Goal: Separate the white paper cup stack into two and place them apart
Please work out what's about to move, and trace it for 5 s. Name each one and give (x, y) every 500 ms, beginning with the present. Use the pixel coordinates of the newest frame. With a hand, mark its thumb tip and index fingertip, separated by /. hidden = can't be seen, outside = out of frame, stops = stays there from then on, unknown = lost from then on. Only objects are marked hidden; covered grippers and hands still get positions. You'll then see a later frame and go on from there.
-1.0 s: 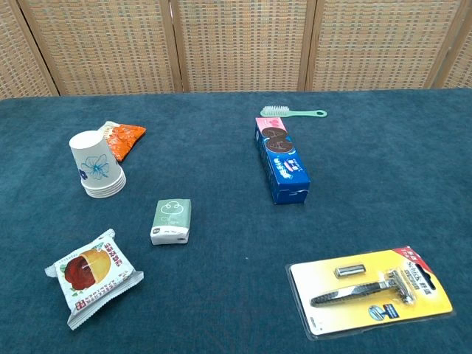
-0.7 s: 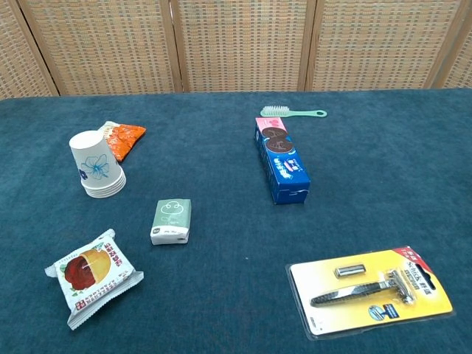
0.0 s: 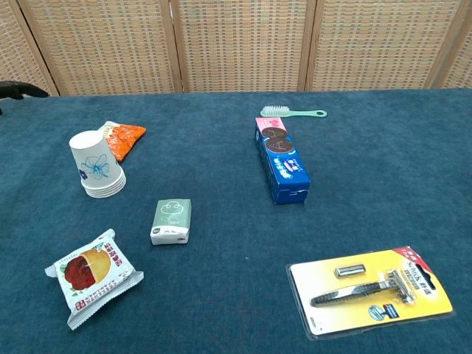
white paper cup stack: (97, 162) (97, 162) (92, 163) (89, 146) (119, 100) (210, 60) (300, 71) (323, 74) (336, 80) stops
white paper cup stack: (99, 167) (99, 167) (95, 168) (92, 151) (126, 104) (219, 61) (310, 71) (333, 75) (345, 80) stops
left robot hand: (1, 113)/(49, 95) (72, 170)/(107, 122) (81, 168)/(100, 139) (79, 149)/(93, 120) (104, 98)/(110, 70) (190, 49)/(185, 33) (283, 60)/(270, 51) (306, 64)/(292, 56) (318, 70)/(304, 62) (317, 75)/(304, 69) (319, 77)/(305, 71)
right robot hand: outside outside outside outside outside outside outside (402, 78)/(369, 18) (382, 68)/(360, 24) (377, 59)/(362, 35) (378, 61)/(367, 50)

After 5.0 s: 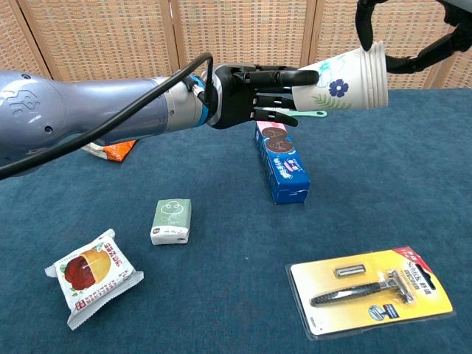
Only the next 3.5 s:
white paper cup stack: (338, 80) (339, 83) (308, 82) (220, 77) (127, 123) (93, 160) (100, 173) (103, 173)
white paper cup stack: (347, 79) (349, 81) (377, 73) (423, 91) (437, 148) (442, 196) (448, 227) (448, 227)
left robot hand: (319, 77)/(305, 71) (319, 81)/(306, 75) (290, 79)/(279, 74) (206, 72)/(203, 55) (113, 119)/(123, 96) (74, 145)/(94, 106) (69, 139)/(97, 79) outside
right robot hand: (378, 61)/(367, 50) (378, 63)/(369, 55) (406, 51)/(403, 44) (463, 73)/(457, 64) (463, 128)/(449, 125) (446, 145)/(400, 125) (440, 126)/(352, 78) outside

